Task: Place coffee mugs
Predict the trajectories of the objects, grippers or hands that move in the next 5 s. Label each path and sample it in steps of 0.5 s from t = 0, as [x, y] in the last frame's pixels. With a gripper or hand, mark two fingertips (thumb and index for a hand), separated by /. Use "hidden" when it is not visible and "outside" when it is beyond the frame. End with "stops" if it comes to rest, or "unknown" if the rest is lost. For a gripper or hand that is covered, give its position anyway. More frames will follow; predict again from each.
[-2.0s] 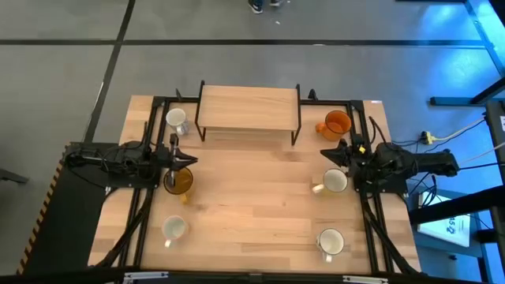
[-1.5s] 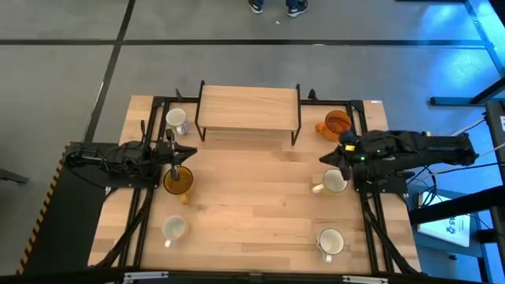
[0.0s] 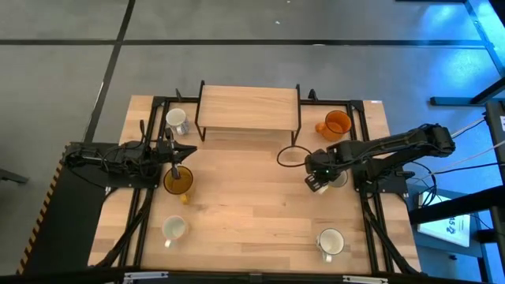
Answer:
yellow mug with white interior: [333, 179] [317, 157] [302, 135] [289, 114] [288, 94] [287, 92] stops
robot's left gripper: [197, 148]/[197, 149] [197, 147]/[197, 149] [196, 144]/[197, 145] [196, 144]/[197, 146] [196, 144]/[197, 146] [196, 144]/[197, 146] [196, 144]/[197, 146] [196, 144]/[197, 146] [196, 143]/[196, 145] [191, 134]/[191, 137] [188, 142]/[190, 151]
robot's right gripper: [320, 181]/[323, 179] [312, 174]/[313, 174] [284, 143]/[284, 143] [281, 108]/[281, 108] [285, 97]/[286, 97] [283, 98]/[283, 98] [281, 97]/[283, 95] [279, 94]/[284, 90] [273, 93]/[278, 89] [263, 123]/[264, 116] [262, 143]/[263, 136]

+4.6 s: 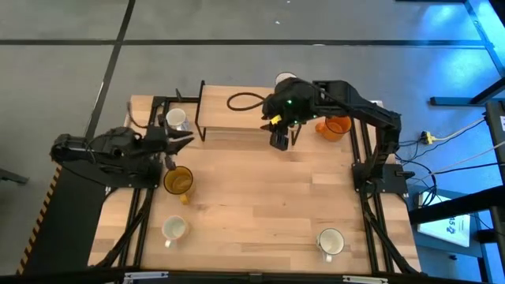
mustard mug: [179, 184] [179, 184] [179, 184] [179, 184] [183, 179] [204, 154] [224, 129] [234, 115] [242, 103] [249, 93] [256, 89]
robot's left gripper: [194, 133]/[196, 138] [185, 148]/[187, 156] [177, 162]/[179, 170] [178, 166]/[181, 173] [181, 170]/[181, 171] [202, 153]/[202, 154] [219, 115]/[219, 116] [236, 87]/[237, 88] [241, 83]/[241, 84] [244, 81]/[245, 84] [247, 76]/[248, 80]
robot's right gripper: [262, 127]/[263, 120] [264, 148]/[265, 141] [280, 161]/[282, 155] [284, 172]/[285, 165] [287, 173]/[288, 166] [291, 165]/[292, 158] [296, 157]/[297, 151] [299, 153]/[302, 147] [301, 156]/[305, 150] stops

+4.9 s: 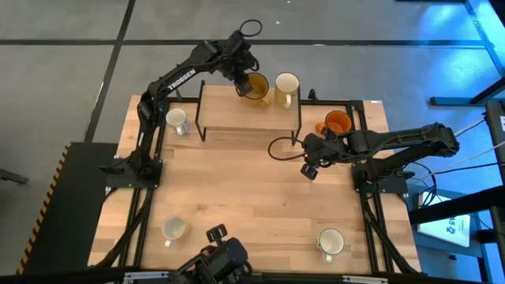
human hand: outside outside outside outside outside outside outside [227, 275]/[215, 272] [227, 263]/[218, 258] [225, 265]/[215, 263] [223, 267]/[212, 268]
robot's left gripper: [246, 77]/[248, 81] [248, 75]/[250, 79] [249, 78]/[251, 82] [254, 74]/[256, 78] [263, 93]/[264, 98] [261, 96]/[262, 101] [261, 98]/[261, 100] [259, 97]/[259, 97] [258, 96]/[257, 97] [258, 95]/[257, 97] [257, 91]/[255, 97]

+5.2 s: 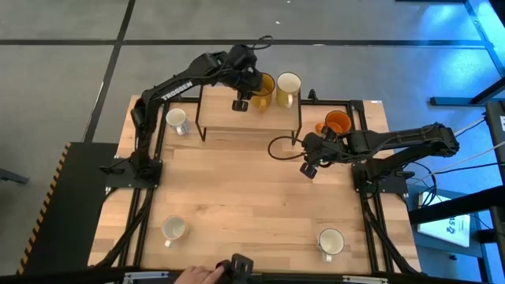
orange mug: [335, 126] [335, 126] [335, 126] [335, 126] [335, 126] [338, 128] [323, 147] [304, 171] [264, 175] [255, 175] [255, 175]
robot's left gripper: [258, 88]/[257, 95] [234, 94]/[235, 100] [219, 108]/[220, 115] [211, 116]/[213, 122] [212, 117]/[214, 123] [212, 117]/[214, 123] [211, 118]/[213, 123] [213, 120]/[214, 127] [215, 124]/[216, 130] [219, 115]/[221, 121] [217, 121]/[220, 130]
robot's right gripper: [302, 154]/[305, 148] [316, 134]/[321, 129] [330, 128]/[335, 125] [328, 131]/[333, 128] [328, 132]/[332, 129] [333, 131]/[333, 131] [330, 143]/[330, 143] [309, 179]/[309, 179] [271, 185]/[271, 185] [261, 186]/[260, 184] [271, 186]/[269, 175]

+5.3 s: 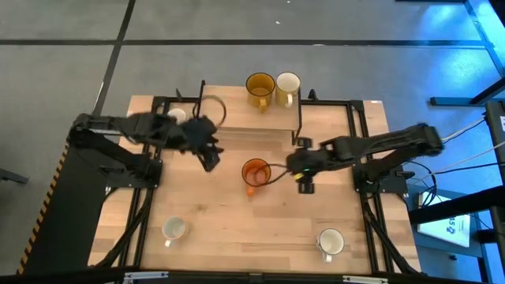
orange mug: [256, 175] [256, 175] [256, 175] [256, 175] [256, 176] [256, 176] [253, 163] [230, 112] [229, 91] stops
robot's left gripper: [219, 142]/[224, 151] [236, 184]/[244, 190] [248, 190]/[255, 197] [249, 186]/[257, 192] [248, 187]/[254, 192] [249, 188]/[253, 191] [246, 174]/[250, 177] [227, 127]/[231, 129] [227, 103]/[231, 105] [230, 101]/[234, 102] [230, 99]/[236, 100]
robot's right gripper: [290, 175]/[290, 163] [298, 170]/[299, 158] [299, 170]/[299, 158] [299, 172]/[299, 160] [299, 173]/[299, 161] [299, 173]/[299, 161] [299, 173]/[299, 161] [299, 173]/[298, 161] [299, 171]/[299, 159] stops

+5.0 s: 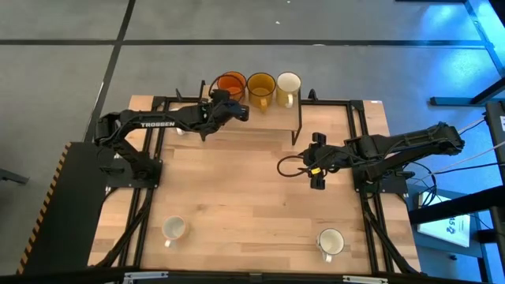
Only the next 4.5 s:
grey-white mug with dark rim: [330, 244] [330, 244] [330, 244] [330, 244] [330, 244] [330, 244] [329, 242] [324, 232] [322, 228] [317, 225]
robot's left gripper: [230, 99]/[236, 100] [228, 98]/[236, 101] [236, 133]/[238, 140] [219, 177]/[219, 187] [211, 180]/[211, 190] stops
robot's right gripper: [298, 169]/[299, 157] [298, 169]/[299, 157] [295, 178]/[296, 166] [282, 205]/[284, 196] [289, 259]/[295, 252] [315, 266]/[325, 263] [324, 262]/[335, 259] [321, 246]/[332, 243] [319, 239]/[327, 237] [319, 238]/[321, 237]

